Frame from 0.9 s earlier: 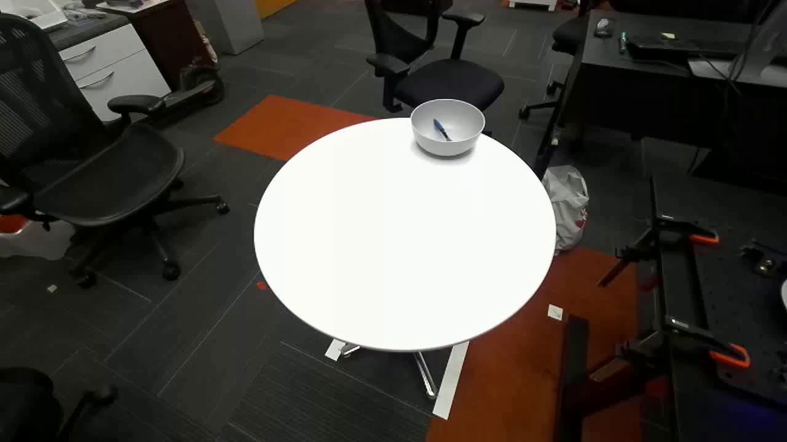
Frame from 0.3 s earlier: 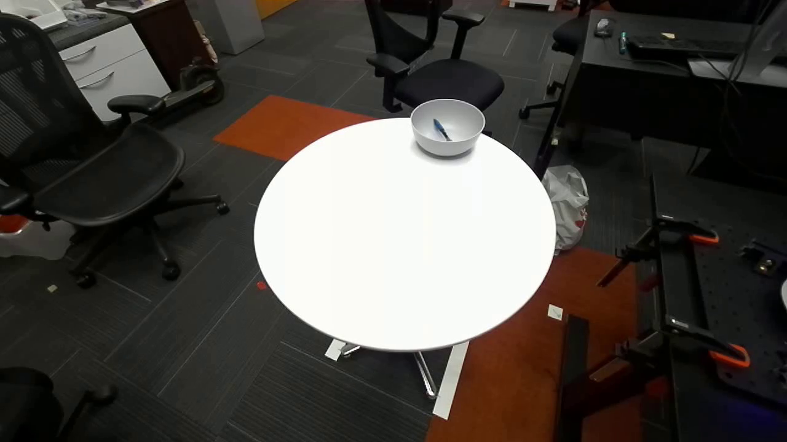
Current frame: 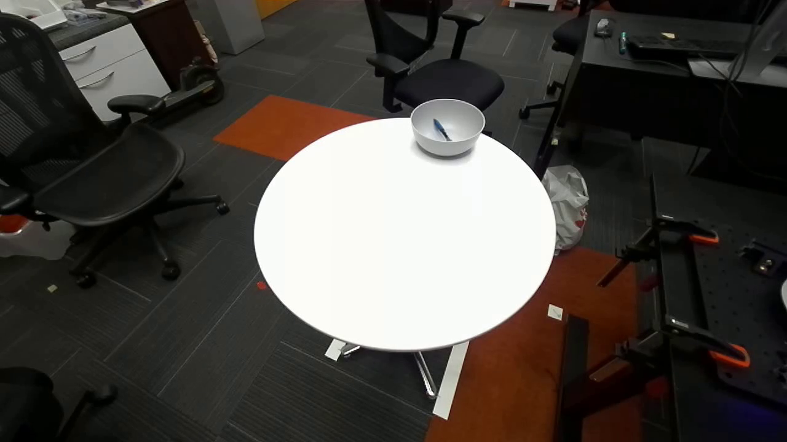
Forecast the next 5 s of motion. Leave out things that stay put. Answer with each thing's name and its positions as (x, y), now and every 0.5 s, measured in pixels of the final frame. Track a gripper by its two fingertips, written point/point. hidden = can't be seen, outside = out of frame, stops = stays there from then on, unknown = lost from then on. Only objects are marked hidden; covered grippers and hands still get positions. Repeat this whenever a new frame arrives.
gripper: outside outside outside (512, 39)/(470, 46) (496, 71)/(455, 76) (493, 78)/(452, 83) (491, 86)/(451, 93) (480, 101)/(443, 110) (471, 115)/(436, 125) (470, 123)/(436, 133) (462, 131)/(439, 138)

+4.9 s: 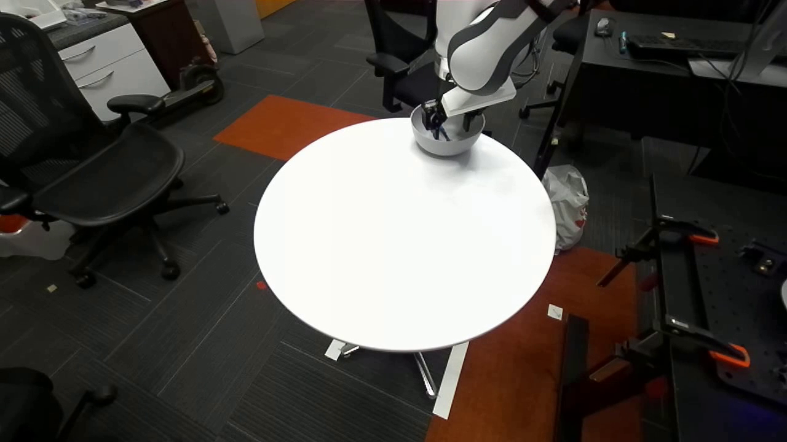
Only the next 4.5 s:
blue pen: (444, 133) (445, 133) (444, 126) (439, 126) (433, 126) (429, 137) (428, 192) (425, 230) (423, 266) (418, 289)
gripper: (466, 128)/(437, 137) (451, 135)/(441, 138) (445, 127)/(441, 129) (441, 89)/(436, 90) (434, 84)/(429, 86) (417, 136)/(413, 139) (419, 194)/(415, 199) (412, 231)/(410, 236) (417, 256)/(415, 262) (422, 250)/(411, 278)

